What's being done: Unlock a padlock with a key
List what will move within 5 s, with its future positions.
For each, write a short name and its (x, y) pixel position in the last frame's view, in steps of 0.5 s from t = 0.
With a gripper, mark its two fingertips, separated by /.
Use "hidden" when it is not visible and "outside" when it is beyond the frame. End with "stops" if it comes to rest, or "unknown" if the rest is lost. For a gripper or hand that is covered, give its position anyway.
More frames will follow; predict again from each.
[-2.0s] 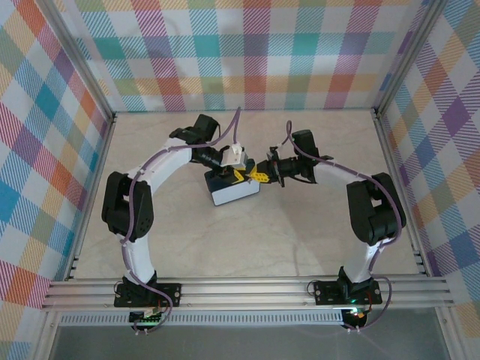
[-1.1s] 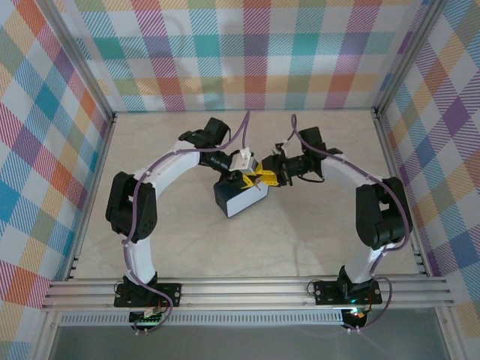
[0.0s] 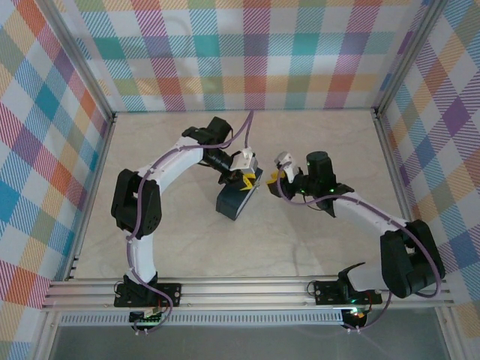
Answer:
robot's right gripper: (268, 179)/(273, 172) (261, 175)/(265, 168) (261, 179)/(264, 171) (259, 184)/(263, 176) (258, 185)/(262, 177) (258, 183)/(261, 176) (258, 180)/(261, 173) (258, 180)/(259, 176) (257, 180)/(258, 179) (255, 185)/(256, 184) (254, 186)/(259, 183)

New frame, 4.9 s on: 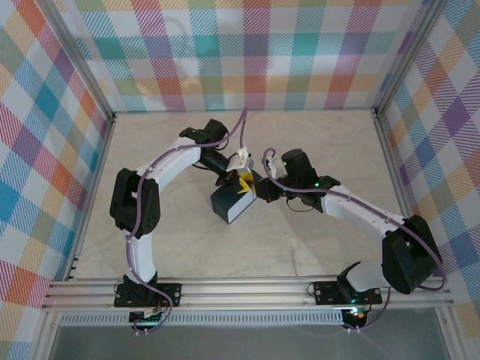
small padlock with keys: (250, 188) (248, 190) (243, 187) (239, 185) stops
robot's left gripper: (253, 182)/(250, 190) (255, 166)/(247, 191) (229, 160)/(233, 184) (195, 141)/(218, 150) (185, 147)/(210, 149) (196, 154)/(221, 158) (198, 162)/(222, 166) stops
robot's right gripper: (255, 185)/(257, 184) (258, 188)/(264, 183) (250, 183)/(257, 174) (244, 193)/(248, 182) (244, 187)/(247, 179) (253, 180)/(255, 177) (256, 181)/(261, 173) (253, 184)/(257, 170) (251, 188)/(254, 175) (252, 185)/(254, 176) (248, 181)/(251, 175)

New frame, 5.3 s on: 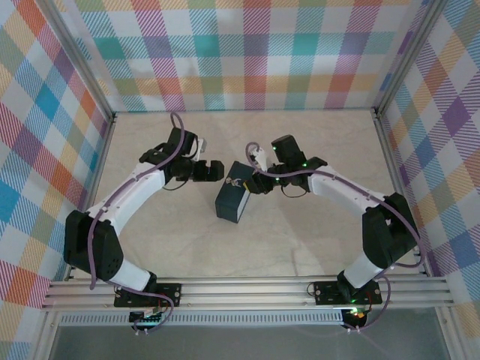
dark blue book-shaped lockbox: (235, 192) (239, 189) (239, 187) (239, 187) (239, 187) (239, 187) (240, 186) (240, 185) (241, 184) (240, 181) (240, 178)
small padlock with keys: (238, 183) (244, 181) (248, 181) (251, 181) (251, 181) (250, 181) (250, 180) (249, 179) (249, 178) (246, 172) (244, 166)
robot's left gripper: (196, 171)/(220, 174) (205, 189)/(229, 191) (208, 190)/(232, 193) (208, 189)/(232, 192) (208, 188)/(232, 191) (209, 190)/(233, 194) (211, 192)/(234, 195) (220, 194)/(241, 195) (236, 200)/(255, 200) (227, 190)/(246, 188) (214, 175)/(234, 170)
robot's right gripper: (247, 181)/(251, 177) (248, 178)/(253, 180) (254, 172)/(259, 180) (255, 165)/(262, 171) (254, 166)/(262, 169) (255, 171)/(263, 173) (253, 170)/(254, 171) (257, 171)/(257, 171) (254, 167)/(254, 167) (252, 162)/(252, 163) (249, 156)/(250, 156)

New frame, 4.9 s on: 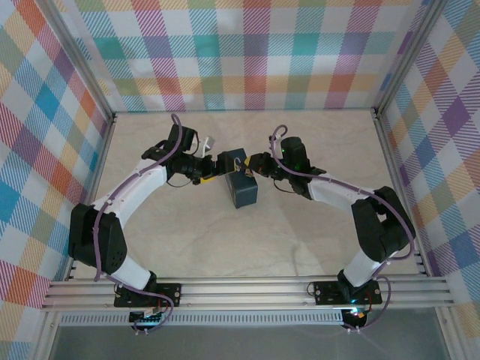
dark blue book-shaped lockbox: (240, 178) (240, 178) (240, 178) (240, 178) (240, 178) (240, 178) (240, 177) (242, 169) (243, 159) stops
small padlock with keys: (244, 167) (246, 160) (289, 162) (318, 191) (328, 203) stops
robot's left gripper: (215, 175)/(235, 171) (208, 175)/(230, 171) (180, 171)/(206, 167) (177, 171)/(204, 168) (175, 171)/(202, 168) (174, 172)/(201, 169) (173, 173)/(200, 170) (172, 173)/(199, 171) (171, 172)/(198, 170) (174, 170)/(201, 168) (156, 164)/(184, 165)
robot's right gripper: (250, 157)/(250, 157) (253, 152)/(254, 152) (297, 157)/(297, 157) (327, 181)/(331, 184) (326, 174)/(339, 182) (249, 163)/(273, 160) (231, 179)/(254, 172) (242, 164)/(258, 168) (240, 157)/(260, 161) (245, 165)/(268, 164) (282, 156)/(307, 155)

